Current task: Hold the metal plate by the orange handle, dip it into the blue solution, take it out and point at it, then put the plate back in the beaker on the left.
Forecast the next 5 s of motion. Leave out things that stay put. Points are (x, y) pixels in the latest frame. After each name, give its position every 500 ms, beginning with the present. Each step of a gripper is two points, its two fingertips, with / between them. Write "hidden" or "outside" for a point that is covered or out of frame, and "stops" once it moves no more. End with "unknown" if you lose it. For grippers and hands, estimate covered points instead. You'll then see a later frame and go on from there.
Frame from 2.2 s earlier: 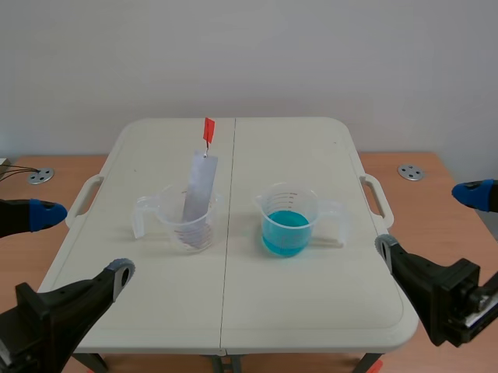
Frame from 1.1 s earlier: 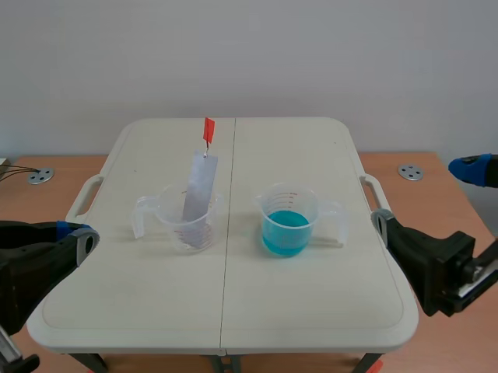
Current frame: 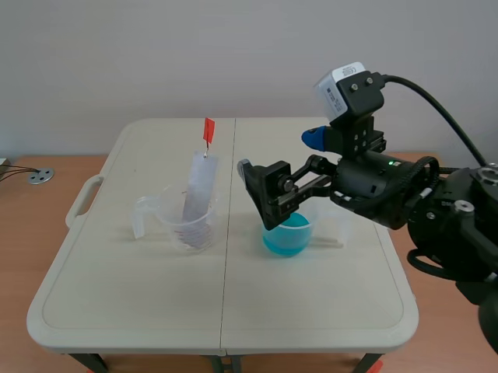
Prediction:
metal plate with orange handle: (199, 190) (199, 190) (199, 190) (199, 190) (199, 190) (196, 190) (188, 191) (177, 191) (179, 184) (188, 155) (196, 126)
robot's right gripper: (251, 164)/(309, 140) (215, 148)/(270, 130) (179, 139)/(232, 122) (177, 144)/(229, 131) (172, 139)/(207, 129) (182, 136)/(198, 132) (183, 136)/(183, 136) (159, 141)/(159, 141) (163, 133)/(164, 133) (159, 112)/(159, 111) (158, 56)/(158, 55)

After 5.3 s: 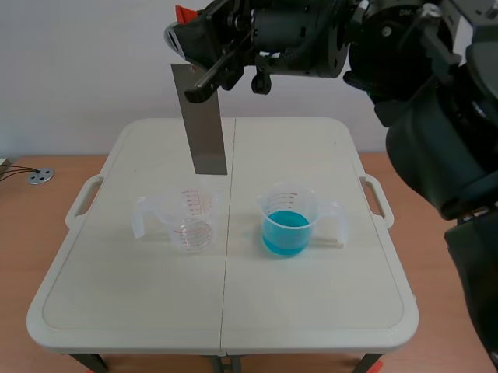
metal plate with orange handle: (202, 109) (243, 93) (279, 96) (309, 92) (311, 95) (303, 101) (299, 102) (297, 109) (299, 105) (298, 107) (299, 109)
robot's left gripper: outside outside outside (64, 257)/(64, 257) (150, 214)/(150, 214) (201, 196)/(201, 196) (226, 175)/(226, 175) (235, 170)/(235, 170) (237, 169)/(237, 169) (237, 169)/(237, 169) (219, 164)/(219, 164)
robot's right gripper: (175, 34)/(175, 34) (224, 12)/(224, 12) (275, 9)/(275, 9) (313, 5)/(313, 5) (296, 23)/(296, 23) (293, 27)/(294, 27) (293, 26)/(293, 25) (294, 27)/(294, 27) (294, 27)/(294, 27) (294, 28)/(295, 28) (296, 31)/(296, 31)

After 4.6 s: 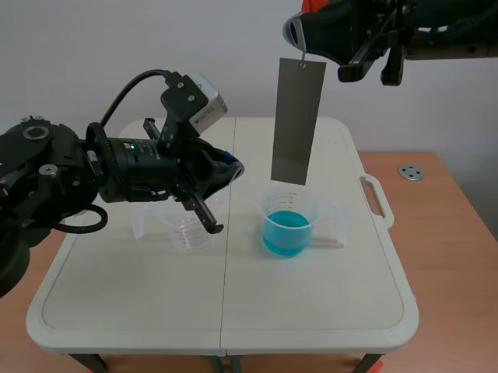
metal plate with orange handle: (297, 108) (300, 110) (301, 116) (310, 126) (304, 139) (298, 154) (292, 173) (289, 188) (291, 192) (293, 196) (293, 198)
robot's left gripper: (237, 169)/(237, 169) (193, 172)/(193, 172) (55, 208)/(55, 208) (1, 363)/(1, 363) outside outside stops
robot's right gripper: (294, 28)/(295, 28) (296, 31)/(296, 31) (301, 41)/(302, 41) (312, 56)/(312, 56) (310, 76)/(310, 76) (290, 95)/(290, 95) (289, 123)/(290, 123) (290, 145)/(290, 145) (286, 153)/(286, 153) stops

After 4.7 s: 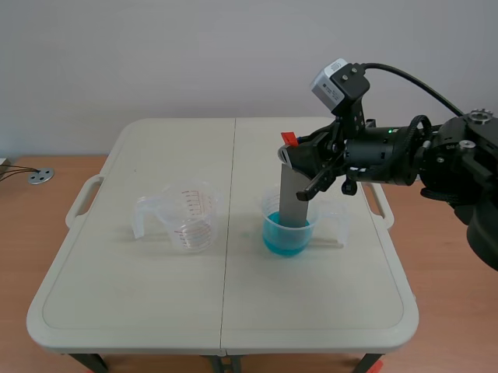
metal plate with orange handle: (293, 198) (293, 198) (293, 198) (293, 198) (293, 191) (293, 178) (293, 163) (293, 147) (295, 127) (291, 119) (289, 115)
robot's left gripper: outside outside outside outside outside outside outside (30, 269)/(30, 269) (111, 212)/(111, 212) (173, 180)/(173, 180) (213, 186)/(213, 186)
robot's right gripper: (286, 153)/(286, 153) (286, 153)/(286, 153) (286, 153)/(286, 153) (286, 153)/(286, 153) (286, 153)/(286, 153) (286, 134)/(286, 133) (285, 109)/(285, 109) (286, 86)/(286, 86) (293, 57)/(293, 57) (285, 41)/(285, 41) (284, 40)/(284, 40)

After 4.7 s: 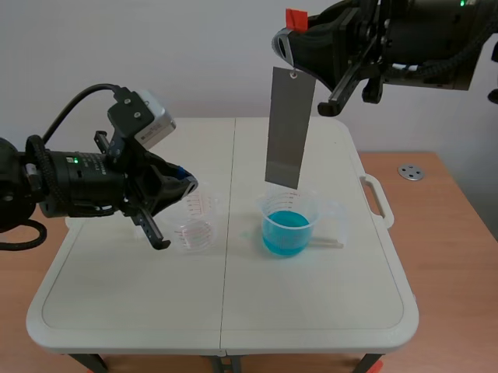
metal plate with orange handle: (289, 115) (288, 116) (287, 116) (290, 116) (291, 116) (269, 97) (240, 74) (200, 63) (178, 86) (168, 113) (161, 131)
robot's left gripper: (192, 184)/(192, 184) (228, 182)/(228, 182) (239, 176)/(239, 176) (237, 183)/(237, 183) (115, 143)/(115, 143) outside outside outside outside outside outside
robot's right gripper: (284, 40)/(285, 39) (284, 39)/(284, 39) (284, 40)/(284, 40) (284, 42)/(285, 41) (284, 43)/(285, 43) (277, 34)/(277, 34) outside outside (141, 13)/(141, 13) (138, 42)/(138, 41) (126, 68)/(127, 68)

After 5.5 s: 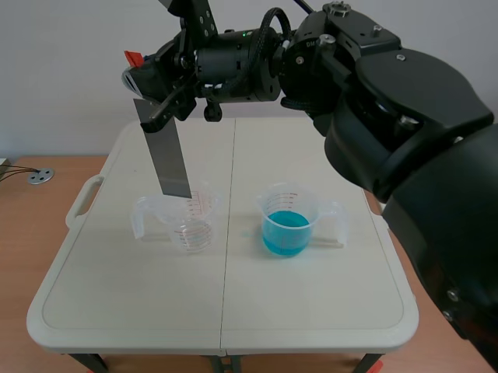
metal plate with orange handle: (163, 137) (170, 156) (173, 179) (175, 196) (175, 200) (188, 192) (195, 189) stops
robot's left gripper: outside outside outside outside outside outside outside outside (17, 225)/(83, 278) (84, 163)/(143, 225) (94, 141)/(155, 205)
robot's right gripper: (132, 74)/(133, 74) (145, 94)/(146, 94) (147, 126)/(147, 126) (151, 164)/(151, 164) (158, 164)/(169, 152) (174, 139)/(207, 114) (213, 92)/(263, 67) (275, 137)/(322, 106) (319, 160)/(368, 124) (341, 178)/(396, 137) (343, 206)/(396, 164)

